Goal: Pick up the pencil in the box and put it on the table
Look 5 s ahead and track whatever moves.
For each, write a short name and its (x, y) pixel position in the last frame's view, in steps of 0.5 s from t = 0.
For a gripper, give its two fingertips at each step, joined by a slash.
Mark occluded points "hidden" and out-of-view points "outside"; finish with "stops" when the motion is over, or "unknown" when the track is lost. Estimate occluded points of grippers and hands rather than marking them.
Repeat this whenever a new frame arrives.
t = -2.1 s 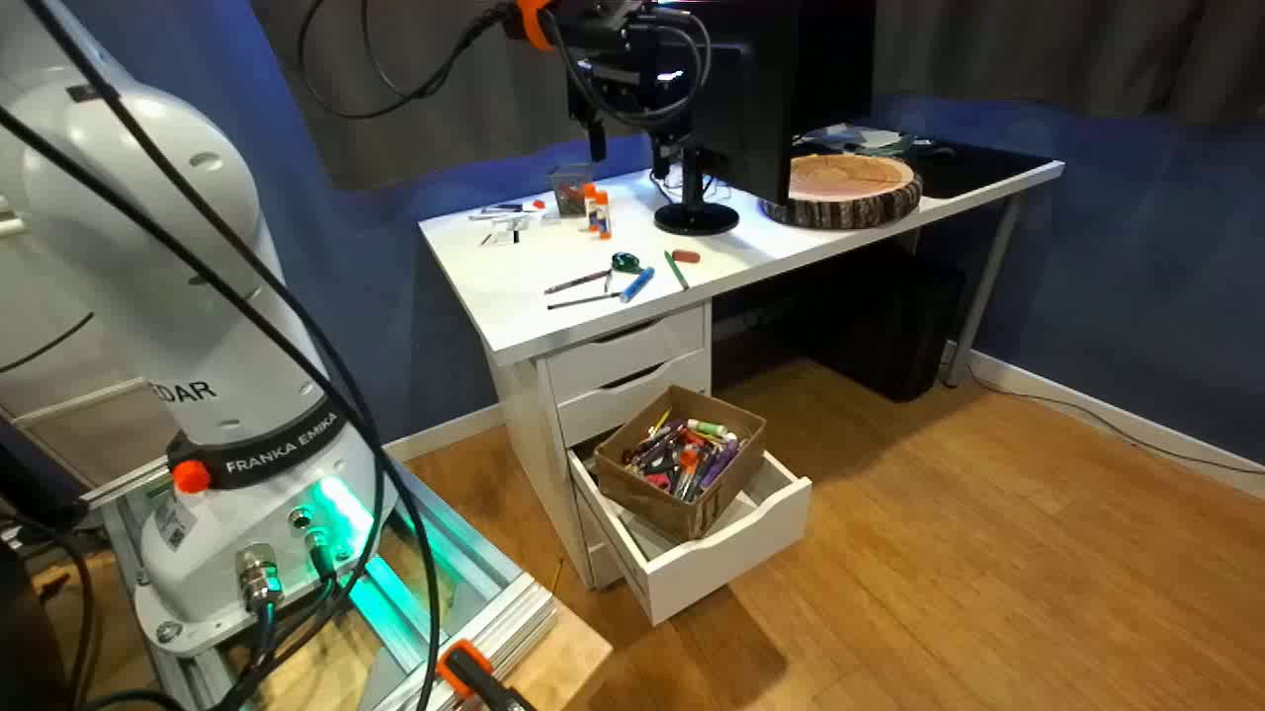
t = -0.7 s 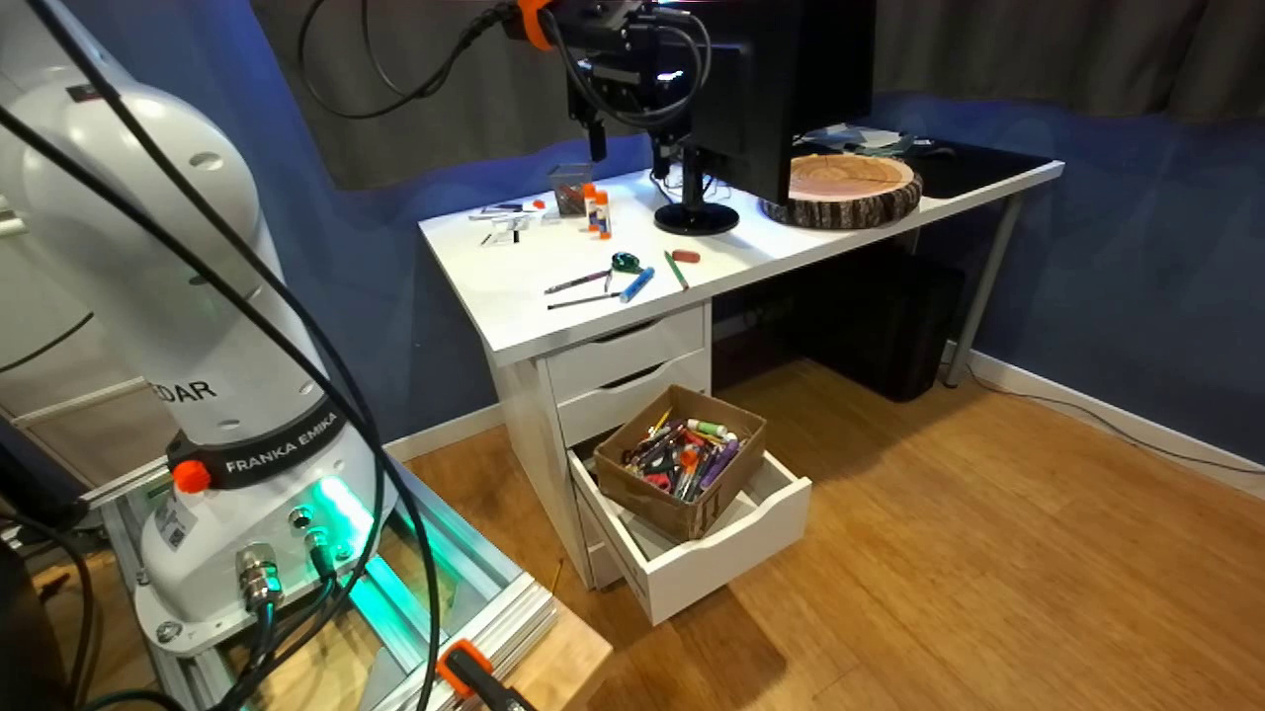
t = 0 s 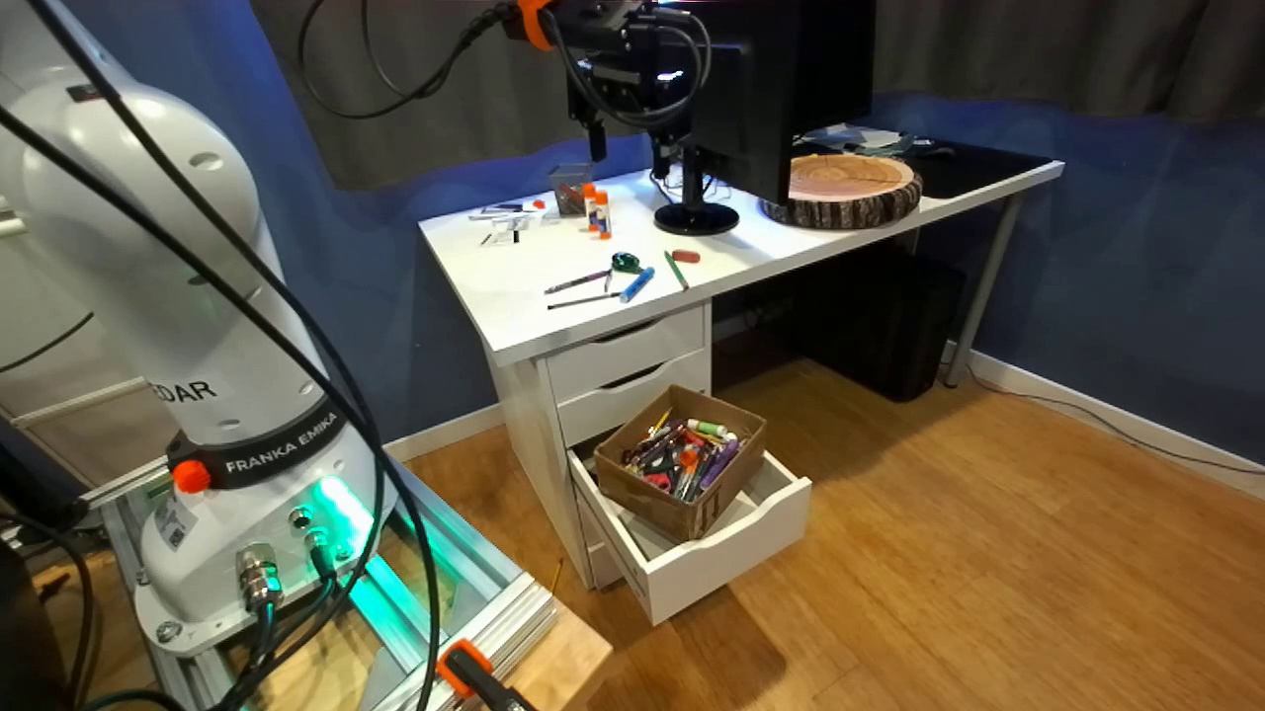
gripper: (663, 175)/(606, 161) (685, 219)/(630, 204) (708, 292)/(655, 276) (722, 341)/(668, 325) (722, 348)/(665, 337) (719, 375)/(661, 379) (718, 392)/(665, 402) (719, 390)/(665, 400) (719, 390)/(666, 402) (726, 398)/(677, 412) (734, 411)/(692, 426)

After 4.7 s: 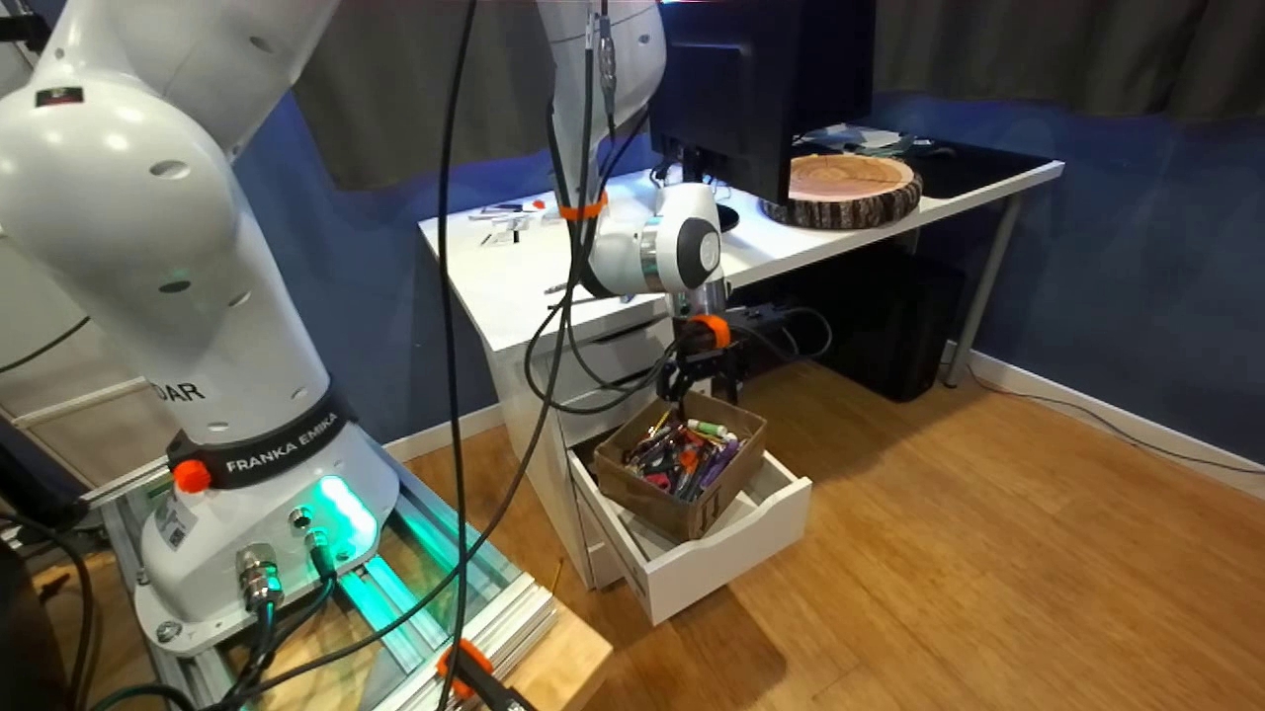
yellow wooden pencil: (715, 438) (715, 438) (715, 438) (715, 438) (715, 438) (715, 440) (715, 433) (715, 424) (700, 414) (681, 397) (672, 375)
gripper: (731, 403)/(684, 419) (729, 419)/(699, 430) (729, 425)/(705, 435) (730, 430)/(712, 438) (729, 435)/(716, 442) (724, 440)/(720, 442) (719, 436)/(715, 438) (720, 422)/(716, 423) (710, 417)/(706, 419) (672, 399)/(667, 399) (675, 383)/(670, 383)

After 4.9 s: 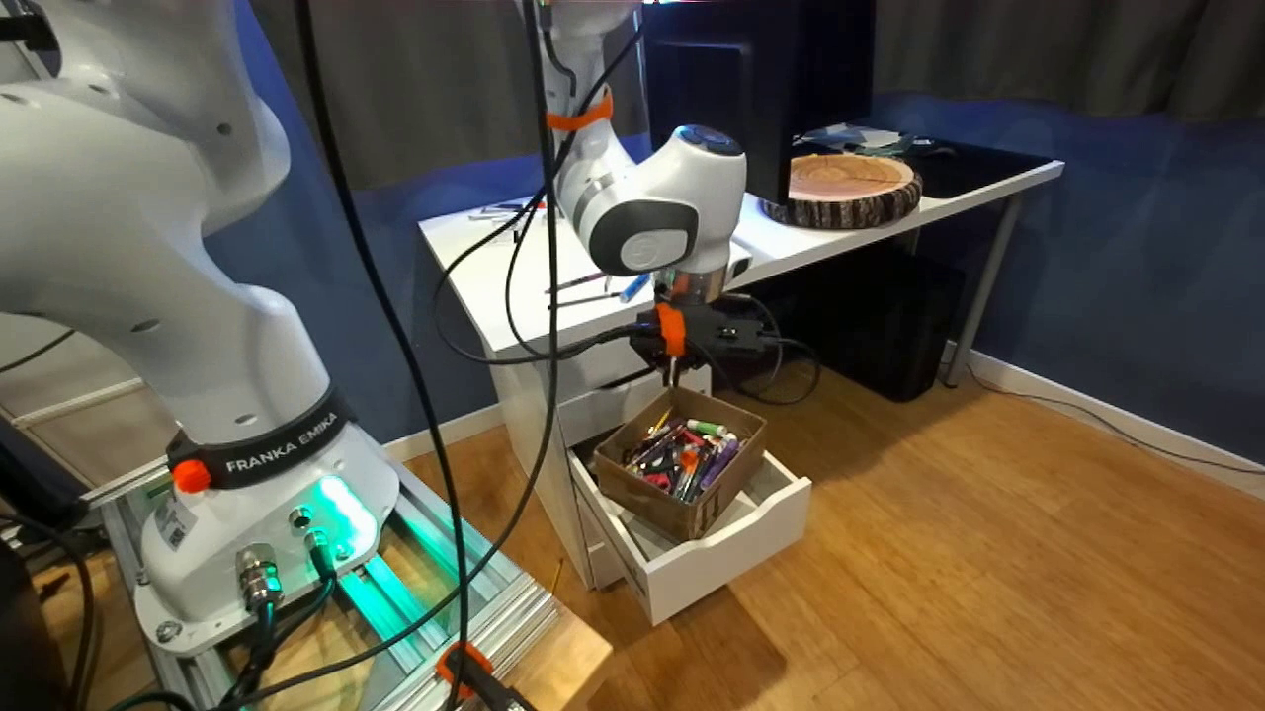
yellow wooden pencil: (672, 375) (674, 374) (674, 361) (660, 326) (636, 283) (647, 257) (658, 246) (663, 259) (666, 268) stops
gripper: (673, 384)/(668, 383) (677, 381)/(672, 381) (677, 377)/(672, 377) (659, 335)/(654, 334) (632, 286)/(627, 286) (643, 251)/(639, 250) (665, 252)/(660, 252) (667, 267)/(663, 267) (671, 276)/(667, 276) stops

